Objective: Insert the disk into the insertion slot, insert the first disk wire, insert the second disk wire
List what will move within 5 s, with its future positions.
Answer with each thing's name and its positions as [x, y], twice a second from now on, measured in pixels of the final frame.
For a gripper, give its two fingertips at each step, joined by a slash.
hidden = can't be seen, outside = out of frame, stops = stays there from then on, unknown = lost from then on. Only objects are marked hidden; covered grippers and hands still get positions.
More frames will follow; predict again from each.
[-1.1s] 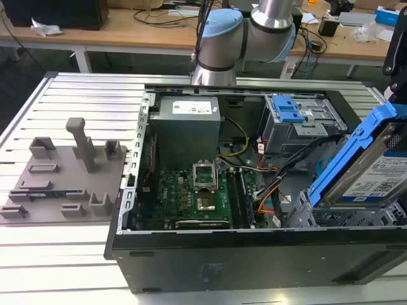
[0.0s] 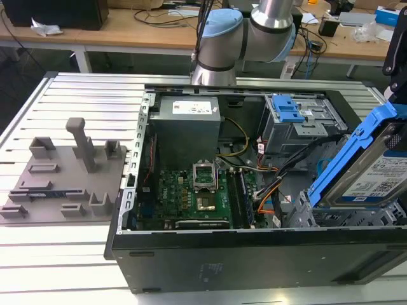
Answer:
hard disk in blue caddy: [379, 159] [379, 157] [380, 155] [380, 153] [380, 151] [380, 151] [380, 150] [381, 148] [381, 147] [378, 148] [375, 150]
gripper: [381, 128]/[396, 148] [381, 128]/[395, 147] [377, 122]/[390, 141] [376, 121]/[389, 140] [379, 121]/[393, 140] [381, 121]/[394, 141] [380, 121]/[394, 140] [381, 119]/[394, 138] [380, 118]/[393, 136] [378, 119]/[391, 137] [374, 122]/[387, 139]

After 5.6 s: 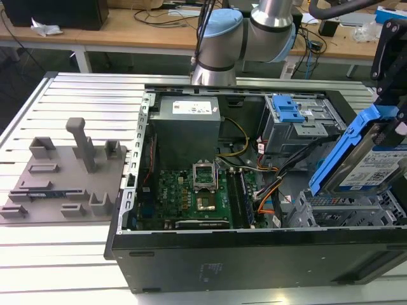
hard disk in blue caddy: [371, 154] [370, 156] [368, 158] [366, 161] [364, 164] [362, 167] [356, 176] [344, 195] [332, 214] [329, 217] [329, 217]
gripper: [371, 126]/[383, 143] [369, 129]/[381, 146] [368, 131]/[380, 149] [367, 134]/[378, 151] [364, 138]/[375, 155] [361, 143]/[371, 160] [356, 148]/[366, 166] [352, 155]/[361, 172] [347, 158]/[358, 180] stops

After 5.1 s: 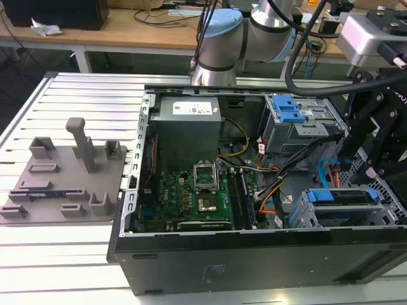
gripper: [345, 156]/[359, 182] [345, 157]/[358, 182] [344, 157]/[358, 182] [338, 148]/[351, 172] [330, 135]/[341, 155] [331, 137]/[344, 156] [334, 140]/[347, 158] [338, 140]/[349, 158] [356, 140]/[369, 157] [356, 141]/[370, 156] [352, 135]/[365, 148]

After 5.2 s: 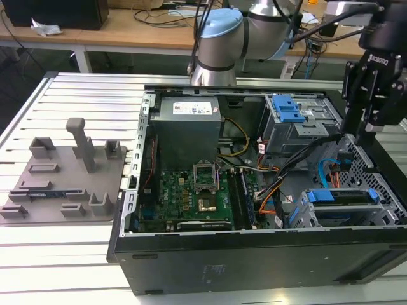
gripper: [349, 132]/[362, 145] [347, 133]/[360, 145] [347, 139]/[360, 152] [348, 142]/[360, 155] [350, 145]/[361, 157] [348, 147]/[359, 159] [346, 147]/[357, 157] [345, 149]/[355, 159] [342, 148]/[353, 158] [342, 150]/[350, 157] [341, 150]/[349, 157]

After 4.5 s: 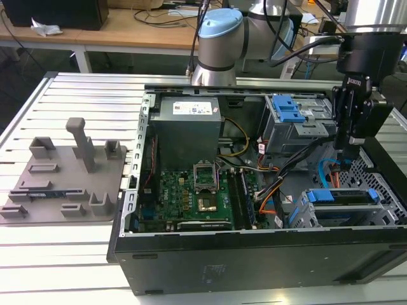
gripper: [342, 150]/[350, 157] [341, 150]/[349, 157] [340, 150]/[348, 158] [341, 152]/[347, 157] [344, 154]/[345, 156] [344, 154]/[346, 156] [346, 157]/[348, 159] [348, 162]/[350, 164] stops

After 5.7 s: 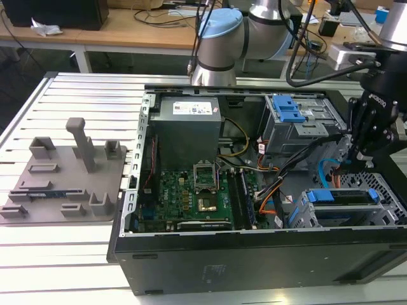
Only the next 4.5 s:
gripper: [353, 166]/[355, 169] [351, 161]/[352, 163] [352, 159]/[353, 162] [357, 167]/[359, 170] [359, 170]/[360, 173] stops

